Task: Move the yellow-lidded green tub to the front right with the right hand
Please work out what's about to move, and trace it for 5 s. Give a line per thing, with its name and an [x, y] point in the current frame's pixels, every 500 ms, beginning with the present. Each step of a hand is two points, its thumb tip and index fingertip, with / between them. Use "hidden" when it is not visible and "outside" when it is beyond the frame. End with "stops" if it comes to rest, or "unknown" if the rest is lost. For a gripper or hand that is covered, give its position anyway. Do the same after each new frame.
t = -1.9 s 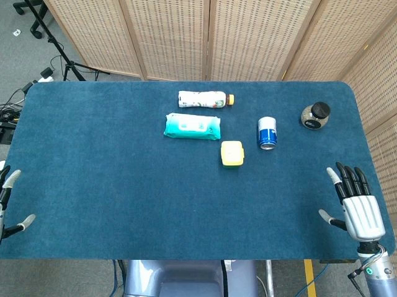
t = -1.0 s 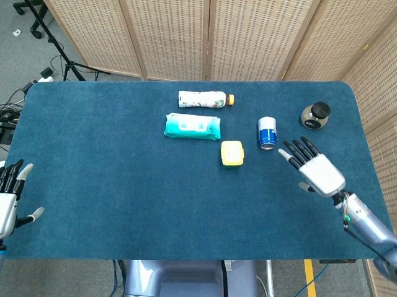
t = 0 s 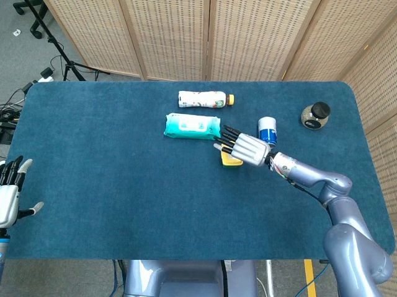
yellow-lidded green tub: [232, 154] [232, 154] [233, 155] [243, 151] [266, 161] [282, 177] [275, 185] [267, 185] stops
right robot hand: [236, 159]/[215, 145] [230, 162]/[213, 153] [228, 166]/[219, 160] [244, 162]/[233, 153] [265, 173]/[256, 158] [279, 188]/[274, 167] [273, 196]/[272, 171] [262, 196]/[261, 162] [262, 196]/[253, 155] [275, 201]/[254, 164] [278, 204]/[257, 172]

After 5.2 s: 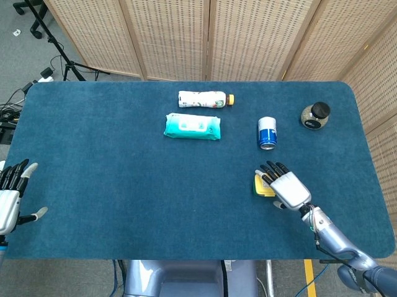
yellow-lidded green tub: [265, 185] [265, 185] [259, 191] [267, 200] [269, 189] [269, 186] [268, 186] [267, 186] [265, 190] [266, 198] [270, 195]
right robot hand: [274, 202]/[256, 171] [265, 197]/[256, 172] [251, 202]/[249, 176] [266, 208]/[260, 179] [274, 197]/[262, 159] [269, 200]/[257, 160] [263, 201]/[255, 165] [263, 198]/[261, 171] [261, 200]/[259, 174] [262, 204]/[259, 180] [267, 196]/[262, 172]

